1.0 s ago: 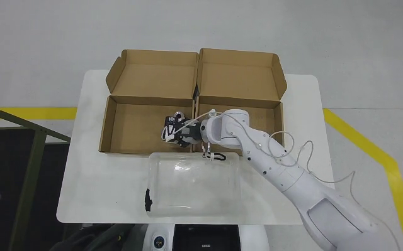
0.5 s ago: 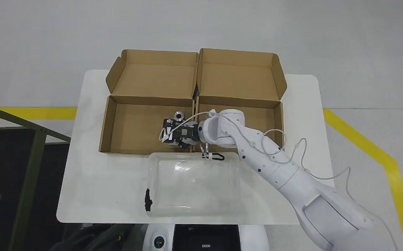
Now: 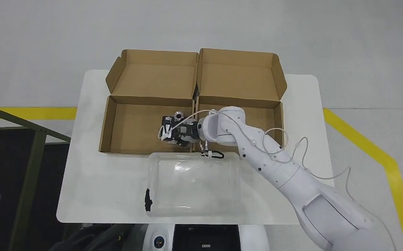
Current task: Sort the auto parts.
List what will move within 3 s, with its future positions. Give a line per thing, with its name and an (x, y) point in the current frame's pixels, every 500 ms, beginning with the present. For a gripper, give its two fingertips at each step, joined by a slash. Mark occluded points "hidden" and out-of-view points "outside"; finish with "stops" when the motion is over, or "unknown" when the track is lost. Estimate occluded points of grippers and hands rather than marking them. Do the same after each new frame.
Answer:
robot's right gripper: (169, 145)/(171, 121) (160, 139)/(163, 111) (171, 143)/(181, 107) (207, 143)/(233, 106) (241, 146)/(279, 117) (268, 152)/(311, 130) (269, 152)/(312, 130)

